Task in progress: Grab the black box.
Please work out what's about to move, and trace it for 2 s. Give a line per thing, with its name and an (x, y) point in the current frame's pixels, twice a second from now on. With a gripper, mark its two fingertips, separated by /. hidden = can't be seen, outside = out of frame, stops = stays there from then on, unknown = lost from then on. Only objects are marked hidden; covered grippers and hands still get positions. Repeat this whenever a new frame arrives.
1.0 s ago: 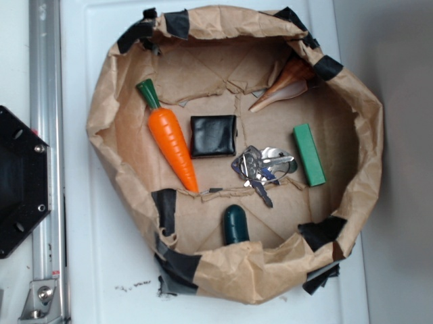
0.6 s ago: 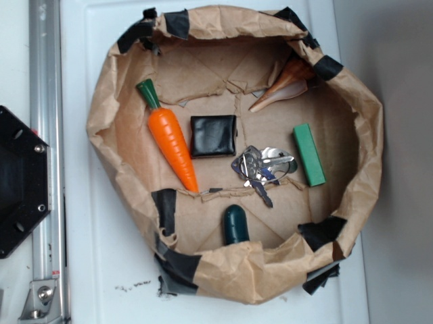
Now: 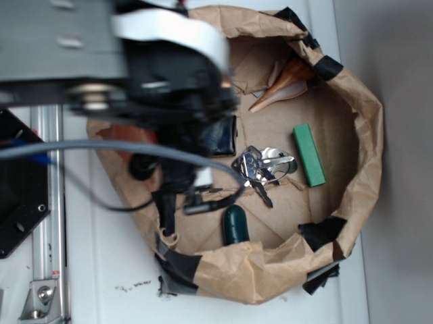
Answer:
black robot gripper: (184, 184)/(181, 108) (208, 175)/(205, 108) (211, 172)/(208, 108) (219, 170)/(216, 106) (226, 168)/(223, 106)

